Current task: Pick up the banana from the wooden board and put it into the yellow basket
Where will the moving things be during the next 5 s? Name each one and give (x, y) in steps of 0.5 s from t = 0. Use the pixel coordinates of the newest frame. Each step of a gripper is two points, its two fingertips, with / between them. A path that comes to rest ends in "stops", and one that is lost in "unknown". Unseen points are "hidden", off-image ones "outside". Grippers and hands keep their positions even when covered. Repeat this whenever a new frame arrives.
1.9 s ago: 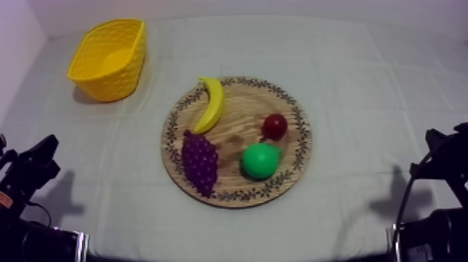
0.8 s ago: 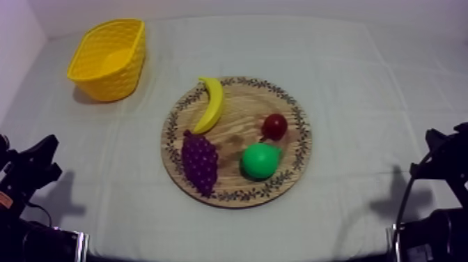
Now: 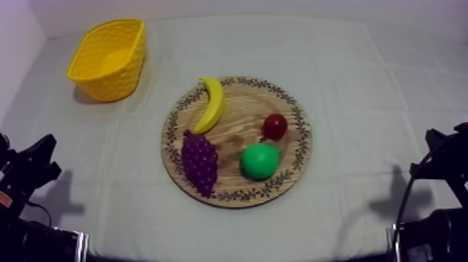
robot's left gripper: (54, 139)/(54, 139) (55, 133)/(55, 133) (56, 84)/(56, 84) (115, 28)/(115, 28) (160, 49)/(160, 49) (172, 81)/(174, 81) (177, 93)/(196, 100) (175, 95)/(209, 109) (187, 103)/(220, 110) (202, 107)/(226, 110) (210, 108)/(224, 109)

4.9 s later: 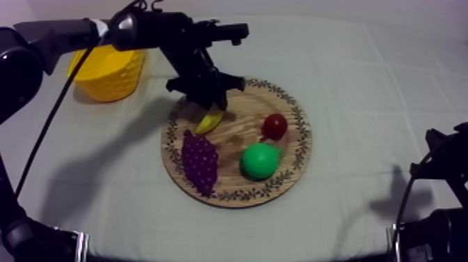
yellow banana: (216, 106) (198, 78) (138, 56) (92, 42) (104, 54) (113, 64) stops
robot's left gripper: (209, 108)/(224, 109) (196, 81)/(210, 81) (114, 21)/(128, 17) (88, 42)/(100, 38) (100, 53)/(112, 49) (99, 50)/(111, 48) (79, 56)/(83, 56) (66, 111)/(66, 111) (58, 145)/(58, 145) (51, 138)/(51, 138) (51, 137)/(51, 137)

